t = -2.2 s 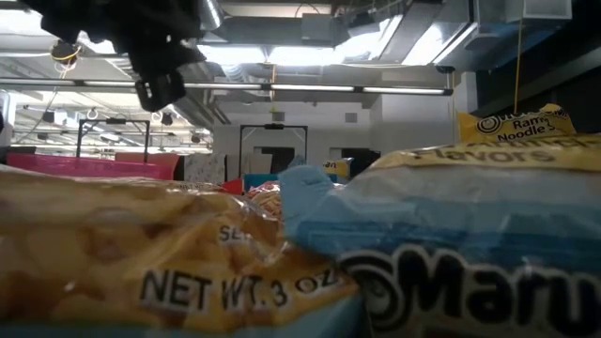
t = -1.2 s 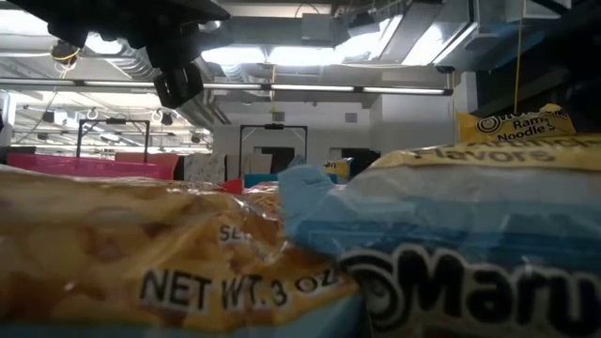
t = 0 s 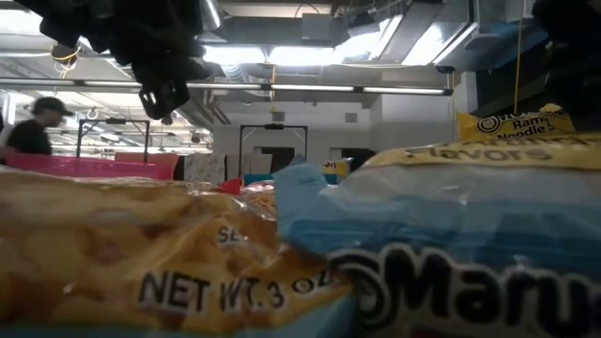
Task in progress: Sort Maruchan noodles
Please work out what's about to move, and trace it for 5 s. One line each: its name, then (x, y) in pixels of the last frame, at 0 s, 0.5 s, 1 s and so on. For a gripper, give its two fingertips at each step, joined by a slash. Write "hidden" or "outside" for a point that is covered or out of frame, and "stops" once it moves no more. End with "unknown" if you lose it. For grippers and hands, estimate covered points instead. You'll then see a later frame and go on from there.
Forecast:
blue Maruchan ramen packet: hidden (467, 92) (387, 97) (340, 117) (306, 141) (306, 159) (306, 167) stops
robot's left gripper: (206, 73)/(202, 57) (175, 84)/(171, 71) (164, 107)/(162, 97) (153, 81)/(151, 71) stops
robot's right gripper: outside (509, 61)/(509, 61) (391, 51)/(391, 51) (340, 70)/(340, 70) (315, 112)/(315, 112) (313, 138)/(313, 138) (315, 166)/(316, 166) (309, 145)/(318, 147) (304, 120)/(311, 125) (307, 131)/(313, 137) (309, 146)/(314, 151)

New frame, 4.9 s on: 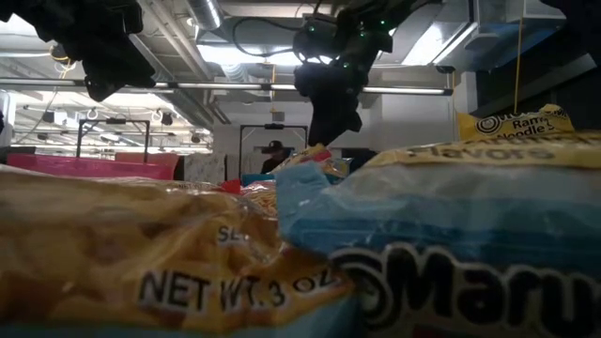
blue Maruchan ramen packet: (307, 168) (307, 170) (308, 165) (308, 165) (308, 166) (308, 167) (305, 167) (300, 164) (296, 162) (291, 161) (285, 167)
teal bin: (290, 192) (290, 192) (290, 192) (290, 192) (290, 192) (290, 192) (290, 192) (288, 192) (285, 192) (282, 192) (275, 192)
robot's left gripper: (153, 84)/(152, 74) (154, 84)/(153, 75) (154, 84)/(153, 75) (154, 84)/(153, 75) (154, 85)/(153, 76) (153, 86)/(152, 77) (153, 86)/(153, 77) (153, 86)/(153, 77) (153, 86)/(153, 77) (161, 93)/(162, 85) (161, 97)/(162, 90)
robot's right gripper: (309, 146)/(314, 151) (308, 147)/(308, 147) (290, 100)/(290, 100) (299, 120)/(306, 126) (304, 144)/(313, 152) (306, 152)/(308, 153) (305, 149)/(305, 149) (293, 119)/(293, 119) (293, 141)/(293, 141) (293, 144)/(293, 144) (282, 153)/(282, 153)

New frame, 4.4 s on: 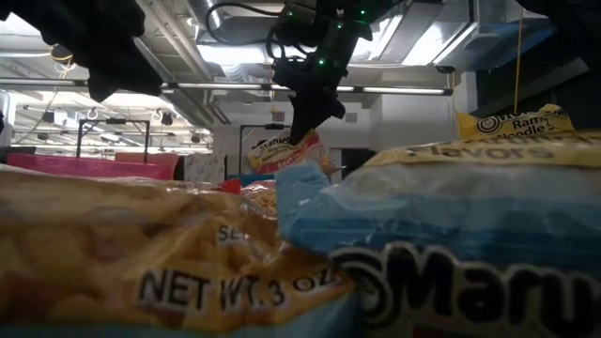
blue Maruchan ramen packet: (292, 160) (286, 166) (280, 172) (276, 175) (276, 173) (269, 171) (259, 170) (248, 169) stops
teal bin: (284, 192) (277, 192) (270, 192) (265, 192) (260, 192) (252, 192) stops
robot's right gripper: (292, 144)/(292, 144) (283, 144)/(283, 144) (286, 182)/(286, 182) (275, 159)/(280, 162) (284, 152)/(292, 160) (263, 139)/(271, 148) (250, 130)/(257, 140) (253, 130)/(261, 140) (298, 141)/(304, 149) (321, 154)/(327, 157) (284, 165)/(292, 170)

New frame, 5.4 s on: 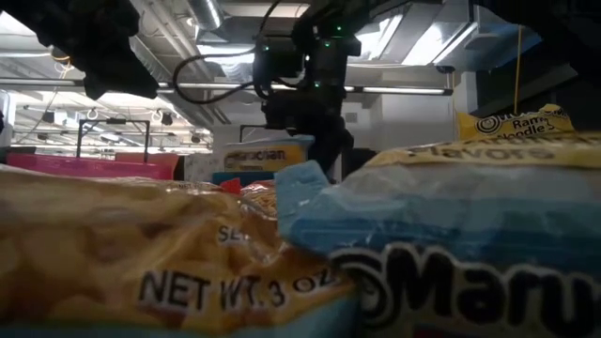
blue Maruchan ramen packet: (267, 168) (277, 168) (287, 169) (297, 169) stops
teal bin: (263, 192) (272, 192) (282, 192) (291, 192) stops
pink bin: (91, 178) (91, 178) (91, 178) (91, 178) (91, 178) (91, 178) (91, 178) (91, 178) (91, 178) (91, 178) (112, 180)
robot's left gripper: (157, 95)/(158, 89) (156, 93)/(157, 87) (156, 93)/(157, 87) (157, 93)/(158, 86) (147, 89)/(146, 80) outside outside outside outside outside outside
robot's right gripper: (307, 187)/(314, 189) (326, 190)/(331, 189) (348, 108)/(351, 110) outside outside outside outside outside outside outside outside

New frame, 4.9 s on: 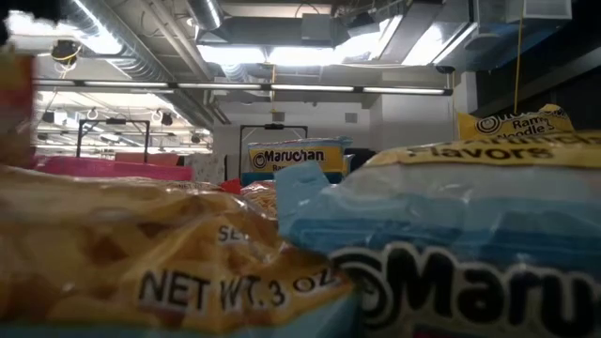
red Maruchan beef ramen packet: (6, 111) (47, 100) (89, 114) (107, 134) (102, 148) (97, 161) (97, 171) (101, 174) stops
pink bin: (109, 180) (122, 181) (122, 181) (122, 181) (120, 181) stops
robot's left gripper: outside (63, 51)/(63, 51) (104, 72)/(104, 72) (115, 91)/(115, 91) (107, 107)/(107, 107) (106, 125)/(106, 125) (112, 136)/(112, 136) (115, 116)/(115, 114) (31, 14)/outside outside outside

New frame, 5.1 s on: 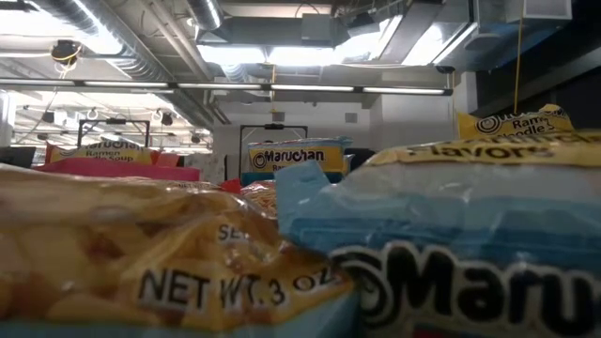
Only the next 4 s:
red Maruchan beef ramen packet: hidden hidden hidden hidden (61, 59) (85, 77) (99, 100) (94, 119) (90, 137)
robot's left gripper: outside outside outside outside outside (91, 37)/(91, 37) (117, 68)/(117, 68) (102, 90)/(102, 90) (101, 102)/(101, 102)

